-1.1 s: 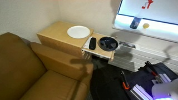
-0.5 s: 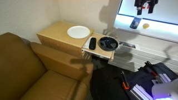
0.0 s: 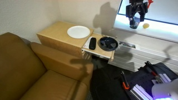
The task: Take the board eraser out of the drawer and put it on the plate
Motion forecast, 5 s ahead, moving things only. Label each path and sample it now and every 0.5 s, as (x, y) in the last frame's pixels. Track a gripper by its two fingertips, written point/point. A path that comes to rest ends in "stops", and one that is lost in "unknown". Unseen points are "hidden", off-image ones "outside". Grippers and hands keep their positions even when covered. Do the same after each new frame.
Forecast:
black robot gripper: (132, 24)/(142, 21) (106, 32)/(118, 34) (90, 36)/(103, 38) (89, 42)/(102, 44) (89, 44)/(101, 43) (88, 44)/(99, 45) (89, 45)/(99, 46) (89, 46)/(99, 47) (89, 46)/(98, 47) (90, 45)/(97, 46) (90, 44)/(96, 45)

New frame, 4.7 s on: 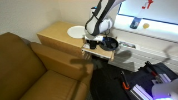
black board eraser: (93, 43) (93, 43) (91, 38) (89, 33) (87, 29) (86, 29) (83, 29) (82, 29) (80, 29) (80, 32) (79, 32)
black robot gripper: (90, 44)/(97, 46) (90, 43)/(96, 44) (88, 39)/(94, 39) (86, 33)/(92, 34) (83, 29)/(90, 30) (82, 30)/(89, 31) (80, 30)/(86, 31) (78, 29)/(85, 31) (77, 30)/(83, 31) (76, 32)/(84, 34) (74, 32)/(83, 34)

